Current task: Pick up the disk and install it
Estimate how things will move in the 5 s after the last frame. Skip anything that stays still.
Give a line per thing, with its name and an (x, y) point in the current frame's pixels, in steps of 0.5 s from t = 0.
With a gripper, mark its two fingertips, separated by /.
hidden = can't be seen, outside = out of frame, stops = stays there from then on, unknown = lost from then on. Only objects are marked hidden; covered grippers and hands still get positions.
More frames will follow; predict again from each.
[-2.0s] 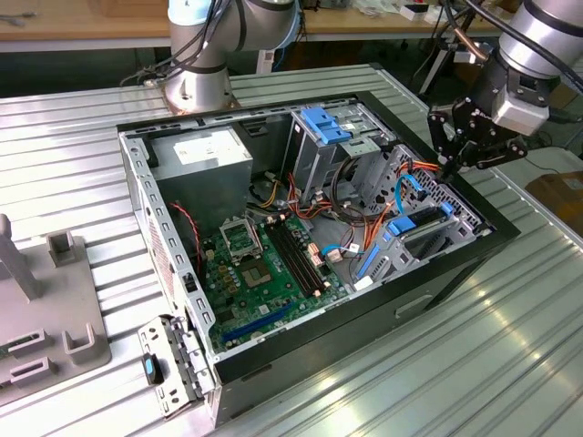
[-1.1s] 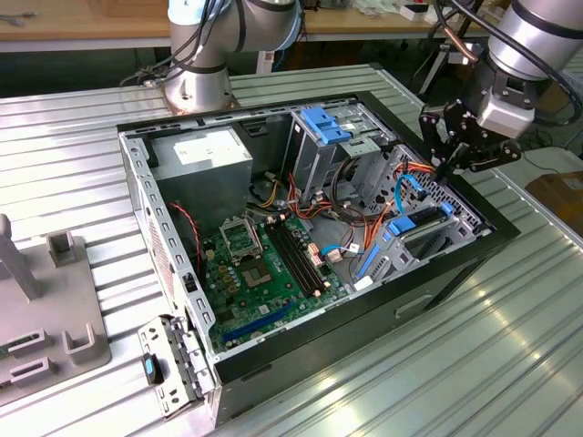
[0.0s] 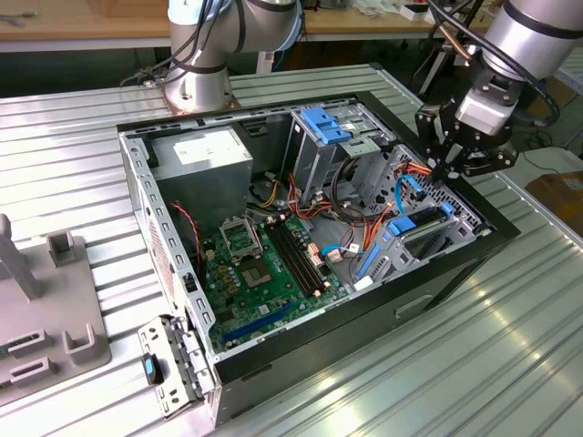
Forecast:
red and orange power cable: (416, 174) (416, 175) (416, 177) (415, 178) (415, 180) (414, 181) (413, 183) stops
gripper: (435, 177)/(439, 180) (429, 180)/(433, 183) (430, 182)/(434, 185) (431, 184)/(435, 187) (425, 187)/(428, 191) (425, 190)/(428, 193) (425, 191)/(429, 194) (425, 191)/(429, 194) (425, 191)/(429, 194) (427, 193)/(430, 196) (429, 195)/(432, 199)

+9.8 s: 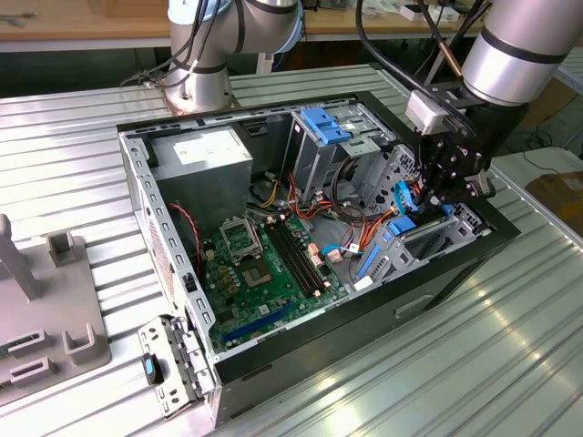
gripper: (425, 203)/(427, 206) (425, 203)/(428, 206) (425, 204)/(427, 208) (425, 205)/(428, 208) (425, 205)/(428, 209) (425, 206)/(427, 209) (423, 209)/(425, 212) (422, 209)/(425, 213) (421, 207)/(427, 214) (428, 196)/(434, 204) (431, 192)/(437, 200)

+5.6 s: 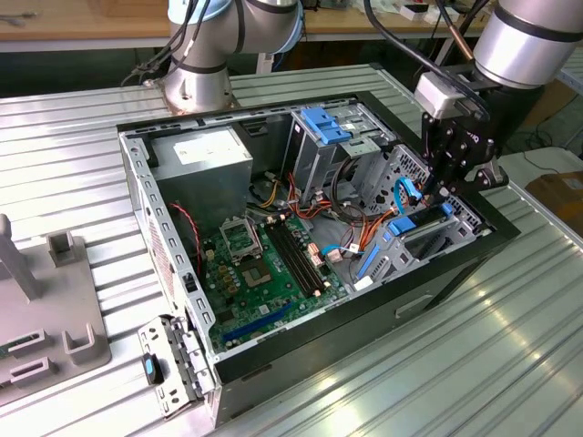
gripper: (431, 192)/(437, 200) (431, 192)/(437, 200) (433, 191)/(439, 199) (436, 187)/(443, 195) (440, 186)/(446, 193) (443, 183)/(449, 191) (434, 183)/(441, 191) (429, 191)/(435, 199) (425, 197)/(431, 204) stops

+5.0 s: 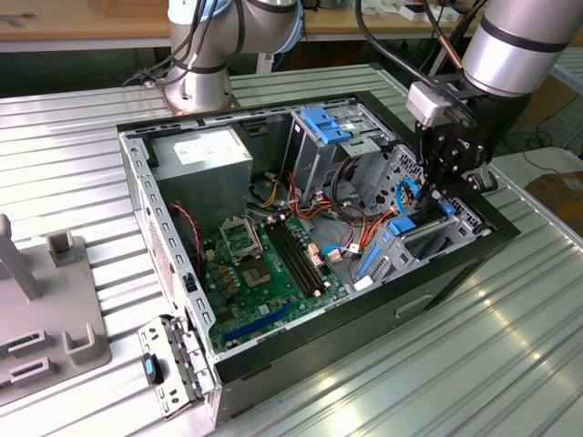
gripper: (427, 199)/(429, 202) (432, 193)/(435, 196) (435, 188)/(438, 191) (436, 188)/(438, 191) (436, 187)/(438, 190) (437, 188)/(437, 189) (432, 183)/(442, 194) (427, 178)/(440, 196) (426, 186)/(439, 204) (425, 192)/(437, 210) (425, 192)/(437, 210)

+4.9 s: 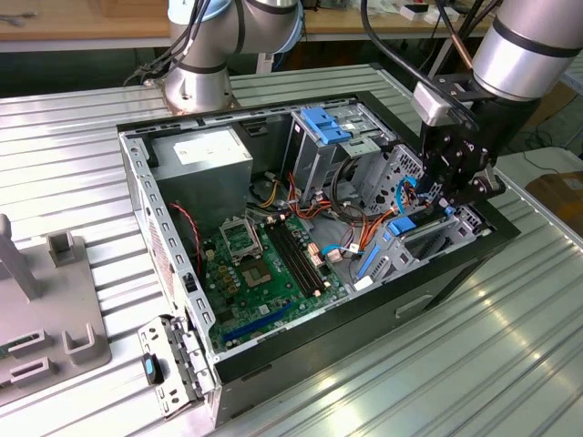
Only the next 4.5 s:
gripper: (425, 192)/(437, 210) (427, 195)/(434, 207) (430, 201)/(431, 201) (430, 201)/(431, 201) (427, 195)/(434, 206) (419, 184)/(429, 202) (419, 183)/(429, 202) (422, 191)/(424, 195) stops

